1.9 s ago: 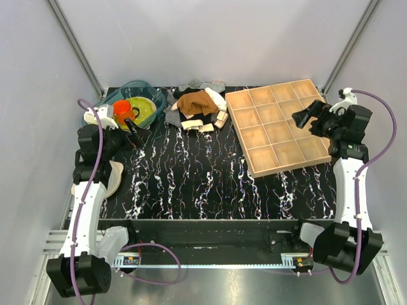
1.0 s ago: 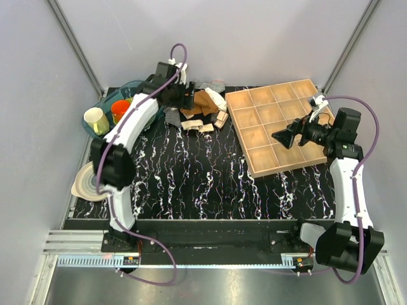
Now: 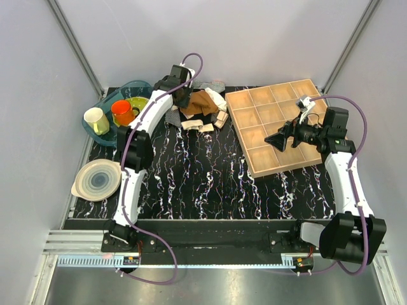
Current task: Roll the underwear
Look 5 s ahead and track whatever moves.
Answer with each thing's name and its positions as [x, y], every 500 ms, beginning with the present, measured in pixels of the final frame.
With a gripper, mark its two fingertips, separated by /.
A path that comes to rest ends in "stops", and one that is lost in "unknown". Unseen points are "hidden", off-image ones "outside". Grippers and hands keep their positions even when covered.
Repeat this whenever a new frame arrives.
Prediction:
brown boxer briefs with cream waistband: [196, 104] [196, 103] [202, 123] [208, 143] [186, 166] [179, 179] [189, 180] [188, 182] [188, 182] [193, 184] [204, 181]
robot's left gripper: [175, 103]/[183, 106] [180, 104]/[180, 104] [178, 74]/[178, 74] [192, 111]/[192, 111] [176, 142]/[176, 142] [184, 144]/[184, 144] [208, 147]/[218, 149] [138, 137]/[162, 143] [128, 148]/[152, 151] [127, 148]/[152, 151] [133, 149]/[157, 153]
robot's right gripper: [266, 140]/[277, 130] [265, 141]/[277, 132] [265, 141]/[277, 132] [265, 143]/[276, 132] [258, 151]/[266, 138] [255, 152]/[263, 138] [254, 155]/[262, 141] [203, 182]/[207, 165] [191, 187]/[199, 175] [207, 180]/[208, 179] [230, 173]/[230, 172]

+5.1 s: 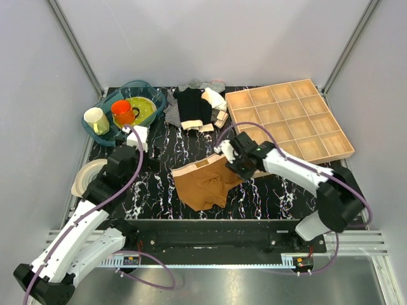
brown boxer briefs with cream waistband: [207, 179] [208, 178] [209, 178] [208, 177] [194, 174] [194, 175] [194, 175] [196, 171] [203, 161] stops
robot's left gripper: [135, 149]/[159, 154] [153, 156]/[173, 160] [168, 175]/[180, 175] [176, 179]/[176, 179] [158, 159]/[158, 159] [140, 143]/[153, 142] [131, 149]/[152, 148] [132, 149]/[153, 148] [142, 152]/[161, 152] [161, 159]/[174, 156] [167, 159]/[170, 159]
robot's right gripper: [240, 178]/[244, 174] [247, 193]/[255, 176] [236, 198]/[236, 180] [235, 195]/[236, 177] [235, 192]/[235, 173] [222, 169]/[223, 153] [223, 160]/[233, 152] [224, 149]/[224, 149] [225, 136]/[225, 136] [224, 137]/[224, 137] [222, 139]/[222, 139]

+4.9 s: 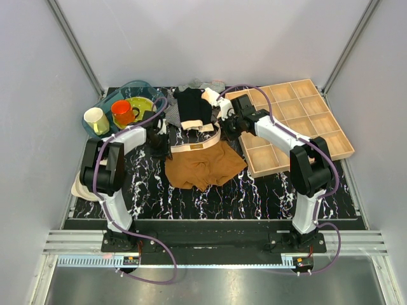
brown boxer briefs with cream waistband: [203, 161] [203, 163] [192, 160] [198, 167] [198, 167] [198, 167] [194, 173] [192, 183] [192, 184] [193, 183] [195, 181]
robot's left gripper: [166, 159]/[172, 158] [169, 154]/[169, 154] [159, 157]/[159, 157] [157, 152]/[167, 150] [127, 140]/[150, 140] [95, 151]/[120, 144] [93, 152]/[118, 144] [105, 149]/[129, 143] [177, 141]/[191, 143] [177, 156]/[191, 160] [171, 165]/[184, 168]
robot's right gripper: [222, 139]/[222, 139] [220, 143]/[220, 143] [220, 136]/[220, 136] [224, 144]/[231, 139] [199, 177]/[197, 164] [172, 186]/[173, 176] [172, 190]/[172, 190] [184, 218]/[181, 208] [224, 162]/[228, 155] [229, 171]/[234, 166] [232, 169]/[232, 169]

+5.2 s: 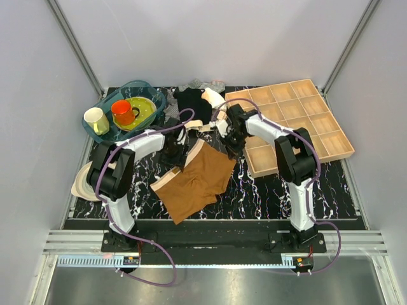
brown boxer briefs with cream waistband: [195, 180] [199, 172] [201, 167] [204, 170] [208, 175] stops
robot's left gripper: [170, 168]/[182, 170] [155, 157]/[174, 156] [164, 182]/[177, 180] [172, 186]/[172, 186] [185, 204]/[186, 204] [168, 157]/[188, 165] [156, 157]/[176, 170] [156, 156]/[175, 165] [165, 138]/[179, 142] [176, 143]/[184, 145] [179, 147]/[181, 148]
robot's right gripper: [231, 159]/[231, 159] [225, 134]/[227, 132] [218, 158]/[219, 147] [213, 190]/[210, 178] [218, 192]/[215, 179] [234, 218]/[226, 204] [231, 214]/[227, 209] [239, 212]/[235, 204] [220, 142]/[220, 132] stops

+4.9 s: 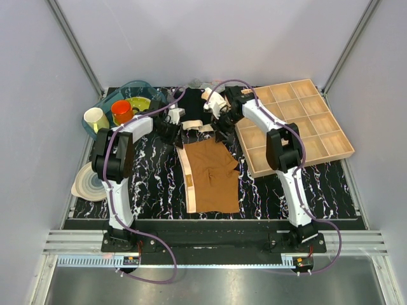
brown boxer briefs with cream waistband: [209, 176] [209, 176] [208, 175] [203, 167] [200, 167] [201, 177] [203, 180] [204, 182] [207, 185] [209, 187] [211, 187]
robot's left gripper: [178, 146]/[183, 147] [180, 148]/[180, 148] [180, 146]/[180, 146] [175, 136]/[175, 136] [173, 150]/[173, 150] [174, 169]/[174, 169] [177, 179]/[177, 179] [179, 186]/[179, 186] [182, 193]/[182, 193] [183, 194]/[183, 194] [184, 195]/[184, 195]
robot's right gripper: [217, 142]/[220, 135] [216, 141]/[220, 135] [218, 138]/[218, 138] [215, 127]/[215, 127] [218, 140]/[218, 140] [222, 167]/[222, 167] [226, 177]/[226, 177] [226, 181]/[226, 181] [227, 185]/[227, 185] [228, 186]/[228, 186] [232, 183]/[232, 183]

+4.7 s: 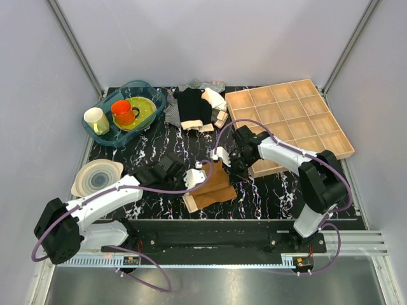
brown boxer briefs with cream waistband: [209, 186] [213, 188] [216, 190] [217, 189] [218, 187] [220, 186] [224, 187] [225, 187] [222, 189] stops
robot's left gripper: [183, 194]/[183, 194] [186, 198]/[186, 198] [192, 207]/[192, 207] [194, 204]/[194, 205] [195, 194]/[195, 194] [203, 191]/[203, 191] [207, 202]/[207, 202] [210, 208]/[214, 212] [204, 189]/[209, 192] [206, 195]/[210, 197] [205, 203]/[209, 205]
robot's right gripper: [230, 184]/[230, 184] [233, 184]/[233, 184] [235, 187]/[235, 187] [237, 187]/[237, 187] [236, 173]/[236, 173] [239, 168]/[239, 168] [241, 171]/[241, 171] [246, 182]/[245, 178] [238, 172]/[238, 171] [235, 184]/[235, 184] [240, 185]/[240, 184]

